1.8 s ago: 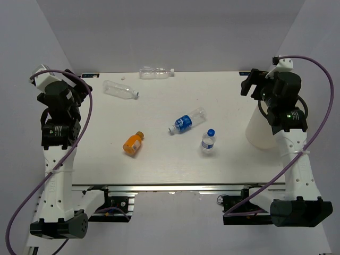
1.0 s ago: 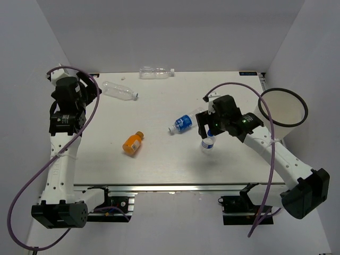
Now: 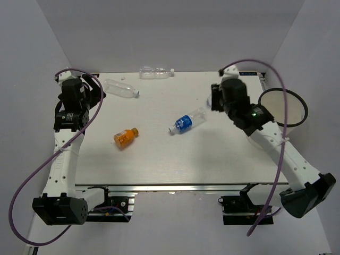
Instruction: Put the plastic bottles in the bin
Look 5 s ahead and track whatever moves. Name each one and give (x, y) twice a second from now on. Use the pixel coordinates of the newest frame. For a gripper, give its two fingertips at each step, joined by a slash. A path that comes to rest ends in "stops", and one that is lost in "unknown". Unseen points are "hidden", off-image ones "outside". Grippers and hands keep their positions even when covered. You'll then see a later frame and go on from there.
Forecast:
bottle with wide blue label: (188, 121) (188, 121) (188, 121) (188, 121) (188, 122) (186, 116) (203, 79) (256, 74) (285, 97) (273, 120) (274, 120)
orange juice bottle: (125, 137) (125, 137) (126, 138) (129, 140) (131, 142) (128, 140) (126, 138) (125, 136) (125, 137) (128, 136) (130, 132)
robot's left gripper: (83, 102)/(100, 90) (85, 106)/(101, 94) (86, 114)/(101, 102) (86, 117)/(101, 104) (88, 124)/(103, 112) (92, 127)/(107, 115) (97, 126)/(112, 114) (107, 127)/(122, 118) (113, 130)/(129, 126) (118, 139)/(135, 137) (121, 141)/(136, 141)
robot's right gripper: (214, 100)/(224, 98) (287, 86)/(299, 90) (265, 88)/(288, 90) (194, 108)/(199, 89) (184, 126)/(183, 110) (181, 128)/(181, 117) (180, 82)/(189, 71) (281, 54)/(301, 56) (282, 79)/(303, 86) (274, 74)/(295, 79) (259, 74)/(278, 75)

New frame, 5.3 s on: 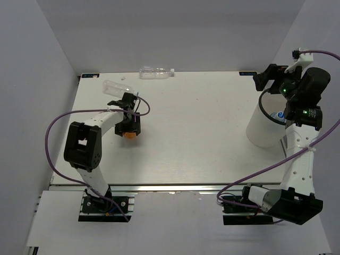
bottle with wide blue label: (274, 120) (274, 120) (275, 120) (275, 120) (275, 120) hidden (275, 120) (273, 118) (271, 114) (269, 110) (269, 110)
orange juice bottle: (130, 130) (140, 124) (167, 108) (174, 106) (171, 104) (225, 75) (281, 91) (272, 113) hidden hidden (273, 115)
clear bottle with blue-white cap: (120, 90) (120, 90) (120, 90) (120, 90) (120, 90) hidden (121, 90) (121, 90) (127, 90) (139, 92) (175, 102)
robot's left gripper: (122, 135)/(136, 135) (127, 131)/(140, 130) (162, 116)/(172, 124) (167, 116)/(175, 126) (164, 110)/(175, 123) (130, 86)/(149, 87) (110, 86)/(123, 77) (114, 92)/(124, 81) (117, 95)/(124, 88) (141, 92)/(151, 91) (174, 102)/(181, 108)
robot's right gripper: (254, 75)/(273, 75) (225, 84)/(240, 78) (191, 100)/(195, 94) (170, 103)/(174, 100) (164, 102)/(168, 100) (216, 66)/(226, 67) (286, 74)/(304, 81) (282, 76)/(305, 83) (272, 69)/(296, 74) (219, 79)/(234, 74) (186, 100)/(191, 94)

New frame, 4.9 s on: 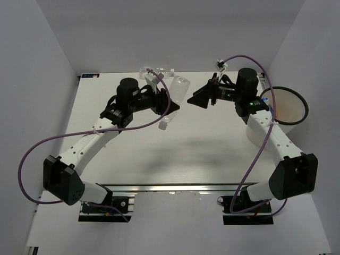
clear bottle with blue-white cap: (174, 102) (182, 106) (208, 84) (293, 72) (288, 102) (284, 110) stops
clear bottle with white cap: (156, 73) (156, 73) (156, 73) (156, 73) (156, 73) (156, 73) (156, 73) (156, 73) (156, 73) (154, 70) (151, 67)
robot's left gripper: (172, 101)/(180, 107) (182, 105)/(187, 112) (168, 98)/(183, 104) (143, 91)/(162, 91) (143, 98)/(161, 96) (140, 95)/(156, 90) (146, 83)/(157, 72) (152, 82)/(156, 69) (149, 77)/(148, 64) (145, 72)/(145, 71) (143, 62)/(144, 59)
robot's right gripper: (187, 100)/(193, 94) (179, 101)/(181, 93) (199, 78)/(204, 75) (293, 51)/(311, 55) (294, 89)/(311, 92) (289, 71)/(314, 73) (262, 63)/(285, 59) (258, 66)/(280, 62) (261, 67)/(283, 65) (261, 68)/(282, 68) (254, 74)/(276, 71)

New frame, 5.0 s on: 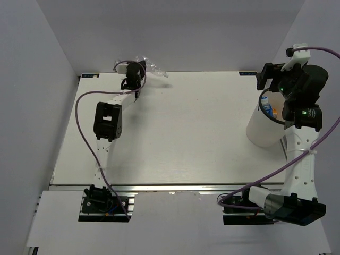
bottle with wide blue label: (269, 110) hidden hidden (269, 110) (269, 110) hidden (269, 110) (269, 110) (268, 110) (263, 106) (263, 105)
clear bottle with white cap: (150, 66) (166, 81) (179, 102) (182, 107) (183, 105) (218, 81) (271, 64) (292, 89) (282, 105) (277, 106) (277, 104)
robot's left gripper: (143, 64)/(143, 61) (163, 70)/(166, 69) (180, 93)/(182, 97) (184, 97)/(186, 102) (183, 96)/(185, 101) (171, 92)/(180, 106) (155, 88)/(171, 97) (147, 81)/(164, 84) (148, 83)/(164, 85) stops
robot's right gripper: (256, 74)/(278, 71) (206, 87)/(217, 75) (186, 98)/(189, 85) (177, 99)/(180, 88) (178, 98)/(182, 89) (213, 76)/(221, 70) (279, 45)/(298, 46) (285, 77)/(304, 79) (279, 87)/(296, 89) (272, 95)/(287, 98) (275, 82)/(297, 85)

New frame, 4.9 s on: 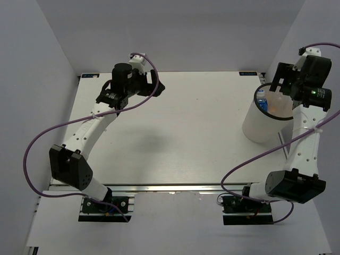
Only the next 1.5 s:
robot's left gripper: (148, 85)/(164, 87) (121, 83)/(138, 78) (87, 106)/(101, 93) (83, 111)/(98, 97)
robot's right gripper: (273, 84)/(295, 88) (254, 65)/(276, 63) (199, 106)/(215, 102) (199, 104)/(215, 102)

